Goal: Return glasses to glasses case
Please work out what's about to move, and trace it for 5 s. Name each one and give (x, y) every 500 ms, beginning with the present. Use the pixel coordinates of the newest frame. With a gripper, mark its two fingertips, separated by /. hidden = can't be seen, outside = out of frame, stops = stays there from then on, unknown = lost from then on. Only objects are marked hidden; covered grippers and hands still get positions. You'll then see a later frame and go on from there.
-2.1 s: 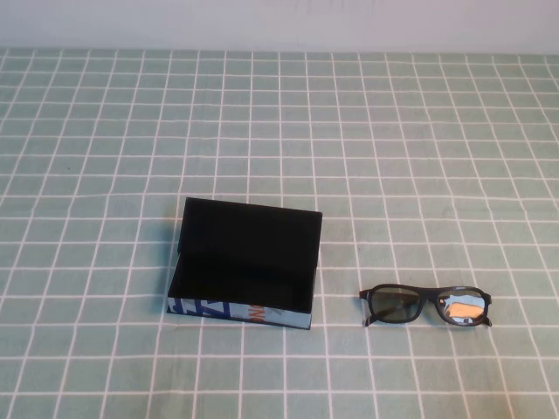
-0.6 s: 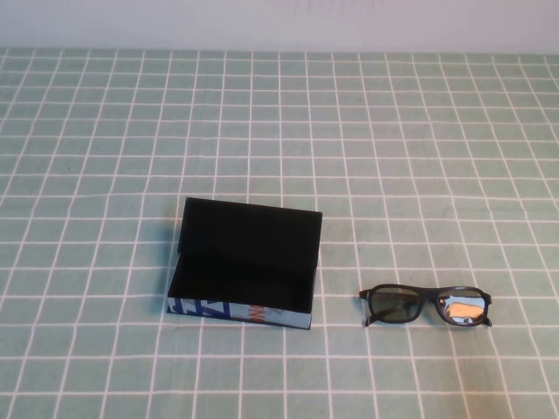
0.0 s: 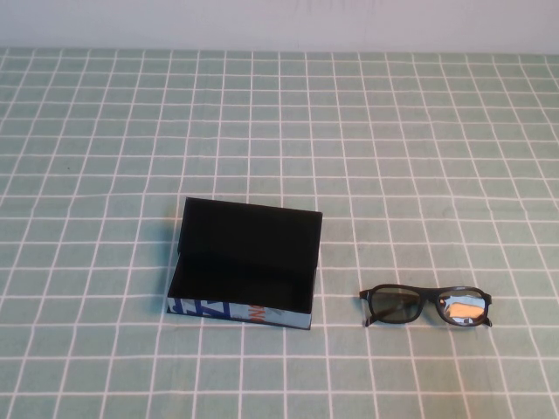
black sunglasses: (426, 305) (426, 305) (426, 305) (426, 305) (426, 305) (426, 304) (427, 304) (423, 286) (319, 240) (252, 260) (250, 280)
robot's right gripper: outside outside outside (505, 182)/(505, 182) (437, 282)/(437, 281) (421, 304)/(425, 270) (417, 315)/(419, 296) (418, 301)/(418, 300) (313, 230)/(313, 228) (241, 274)/(241, 273) (236, 279)/(238, 266)

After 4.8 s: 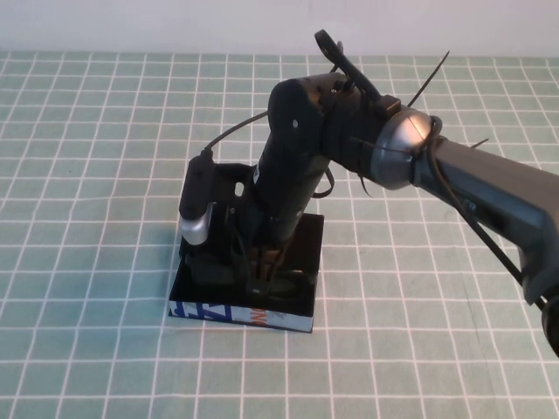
black sunglasses: (251, 275) (248, 288) (248, 292) (248, 292) (248, 292) (244, 288) hidden hidden hidden hidden hidden
black glasses case: (247, 266) (247, 266) (248, 270) (248, 271) (248, 271) (247, 270) (241, 281) (239, 285) (239, 290) (238, 284) (238, 282)
robot's left gripper: outside (32, 291)/(32, 291) (131, 318)/(131, 318) (216, 309)/(216, 309) (244, 322)/(244, 322) (235, 311)/(235, 311) (235, 310)/(235, 310) (269, 348)/(270, 349) (73, 365)/(73, 365) outside outside
robot's right gripper: (239, 279)/(239, 273) (239, 256)/(240, 247) (273, 161)/(273, 161) (273, 166)/(273, 166) (272, 193)/(272, 193) (249, 219)/(249, 219) (220, 252)/(220, 252) (219, 232)/(219, 232) (240, 54)/(240, 54) outside outside

